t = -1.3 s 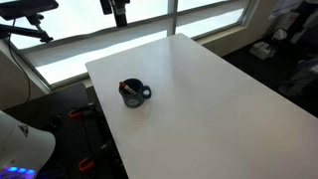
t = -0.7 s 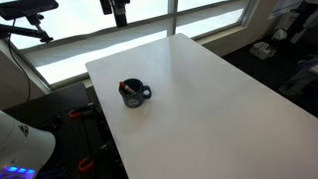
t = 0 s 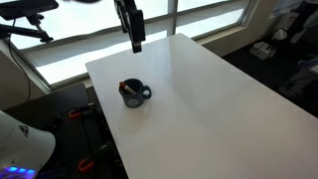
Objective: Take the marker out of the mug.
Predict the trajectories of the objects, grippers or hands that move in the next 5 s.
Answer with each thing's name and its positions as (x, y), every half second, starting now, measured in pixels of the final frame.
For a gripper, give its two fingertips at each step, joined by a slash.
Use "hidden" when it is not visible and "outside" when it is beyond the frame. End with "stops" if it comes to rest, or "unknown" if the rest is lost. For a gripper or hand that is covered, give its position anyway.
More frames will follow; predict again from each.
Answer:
gripper: (138, 51)/(128, 33) (135, 76)/(128, 59) (136, 77)/(129, 60) (147, 85)/(141, 68) (152, 89)/(146, 71) (149, 86)/(142, 70) (141, 82)/(136, 66) (134, 85)/(132, 68) (126, 89)/(125, 72) (123, 96)/(123, 83) (121, 94)/(121, 90)

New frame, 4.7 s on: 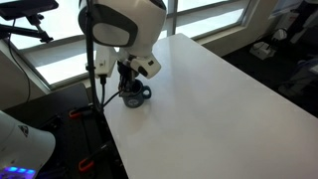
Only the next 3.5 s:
marker with orange cap: (129, 89) (129, 89) (130, 88) (128, 79) (141, 58) (170, 77) (179, 115) (179, 136)
gripper: (122, 96)/(122, 87) (121, 94)/(120, 90) (121, 93)/(120, 90) (117, 79)/(115, 76) (129, 60)/(127, 57) (160, 82)/(157, 79) (170, 127)/(167, 123) (166, 145)/(163, 141)

